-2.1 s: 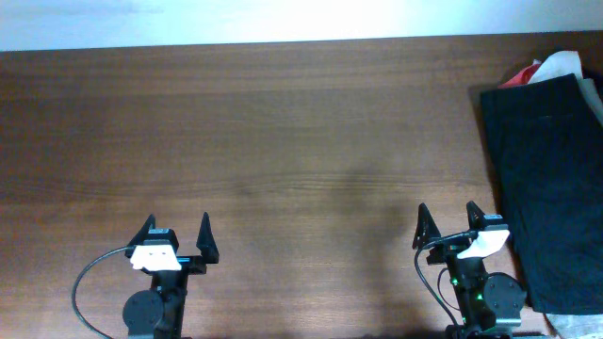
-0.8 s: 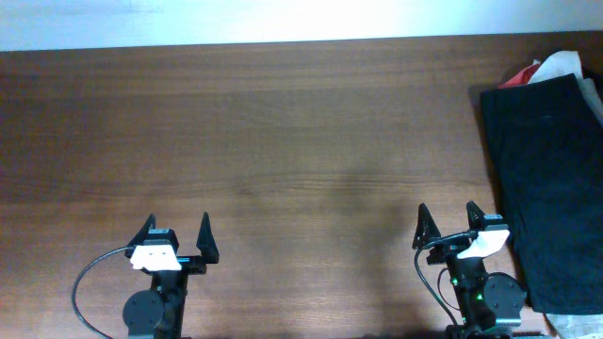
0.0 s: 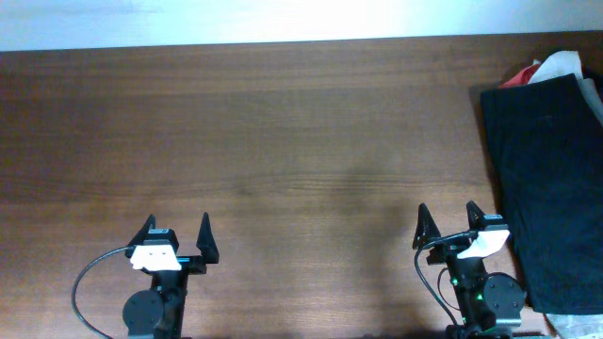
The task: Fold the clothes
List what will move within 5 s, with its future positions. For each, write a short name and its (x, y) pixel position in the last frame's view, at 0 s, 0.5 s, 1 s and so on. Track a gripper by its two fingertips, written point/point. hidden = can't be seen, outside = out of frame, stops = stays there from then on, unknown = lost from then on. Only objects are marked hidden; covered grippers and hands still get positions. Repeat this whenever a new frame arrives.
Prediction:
black shorts: (557, 194) (557, 194) (557, 194) (557, 194) (557, 194) (557, 193) (559, 191) (559, 191) (560, 191) (566, 189) (499, 175)
right gripper: (422, 203)/(470, 202) (423, 203)/(463, 187) (434, 188)/(470, 174) (447, 169)/(480, 161) (461, 150)/(490, 149) (470, 139)/(497, 140) (479, 129)/(502, 132) (462, 142)/(490, 145) (467, 139)/(492, 143) (492, 125)/(505, 127) (420, 122)/(426, 122)

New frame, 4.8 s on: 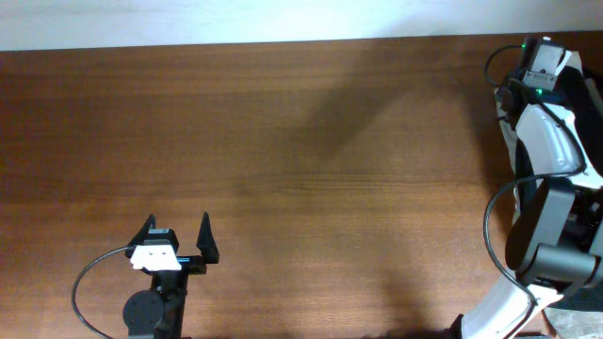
black shorts: (569, 188) (395, 155) (316, 165) (301, 172) (306, 174) (324, 171) (332, 169) (332, 169) (332, 169) (332, 169) (325, 169)
left gripper: (153, 215)/(206, 213) (153, 215)/(206, 213) (153, 215)/(206, 213) (153, 215)/(206, 213) (153, 215)/(206, 213) (153, 215)/(206, 213) (153, 215)/(206, 213) (167, 201)/(220, 214) (243, 147)/(243, 156) (234, 164)/(232, 173) (224, 175)/(223, 181)
right gripper: (506, 117)/(513, 118) (291, 131)/(297, 128) (216, 168)/(224, 163) (338, 182)/(349, 186) (386, 202)/(403, 209) (416, 170)/(433, 179) (464, 106)/(492, 128) (514, 113)/(534, 137) stops

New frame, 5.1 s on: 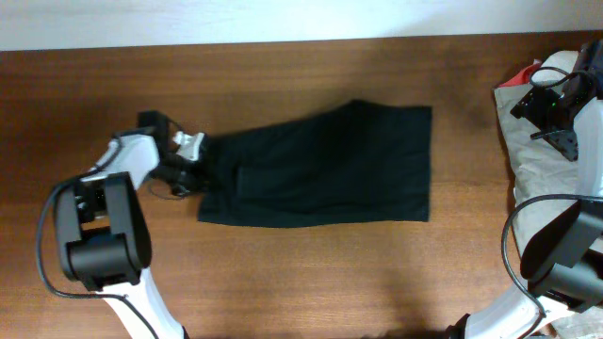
black shorts: (323, 169) (229, 143) (280, 134) (249, 138) (228, 129) (257, 126) (274, 130) stops
left gripper: (222, 177)/(221, 182) (166, 109)/(165, 114) (245, 107)/(244, 112) (190, 108)/(189, 113) (184, 103)/(183, 108) (247, 105)/(246, 110) (290, 123)/(288, 128) (316, 119)/(314, 124) (316, 98)/(313, 105) (318, 119)/(314, 126) (304, 147)/(298, 152)

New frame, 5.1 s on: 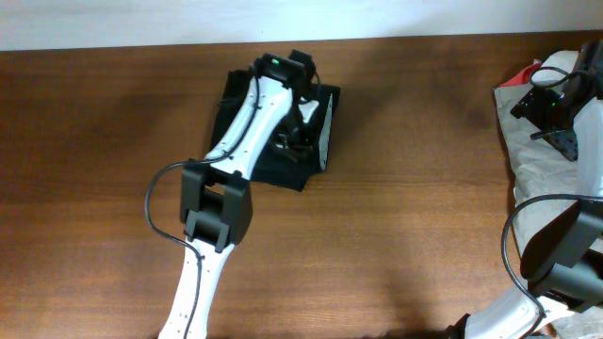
black shorts: (274, 128) (274, 128) (274, 128) (274, 128) (217, 111) (125, 122) (120, 106) (137, 83) (122, 89) (102, 93) (105, 81)
left gripper: (302, 151)/(296, 155) (338, 147)/(332, 154) (229, 88)/(228, 102) (228, 109)/(227, 117) (171, 110)/(171, 116) (88, 145)/(88, 150) (106, 134)/(106, 139) (137, 111)/(137, 116) (117, 118)/(117, 123) (96, 125)/(96, 130) (103, 113)/(103, 118)

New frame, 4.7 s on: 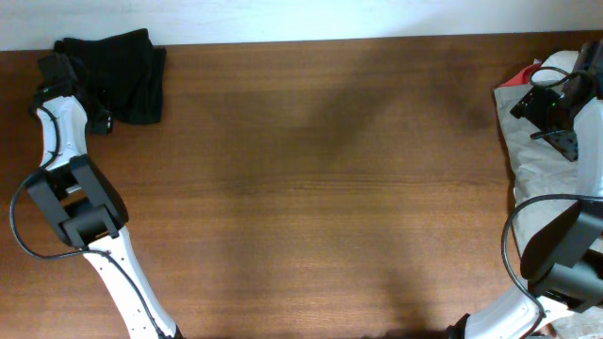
black shorts: (111, 77) (100, 85) (99, 86) (93, 89) stops
left gripper: (114, 109)/(114, 114) (93, 116)/(93, 121) (92, 115)/(92, 121) (89, 122)/(87, 131) (17, 13)/(55, 45) (123, 134)/(147, 153) (204, 225)/(226, 236) (191, 206)/(241, 224) (180, 208)/(232, 222) (171, 209)/(225, 220) (171, 209)/(225, 220)
right gripper: (514, 113)/(534, 137) (514, 113)/(534, 137) (514, 113)/(534, 137) (514, 113)/(534, 137) (514, 113)/(534, 137) (514, 113)/(534, 137) (514, 113)/(534, 137) (514, 113)/(534, 137) (514, 113)/(534, 137) (514, 113)/(534, 137) (514, 174)/(541, 156)

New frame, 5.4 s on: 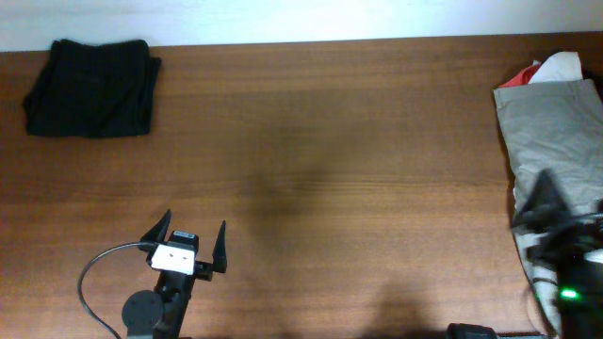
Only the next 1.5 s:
right gripper: (514, 222)/(546, 171) (483, 216)/(521, 182) (453, 209)/(496, 192) (422, 202)/(471, 202)

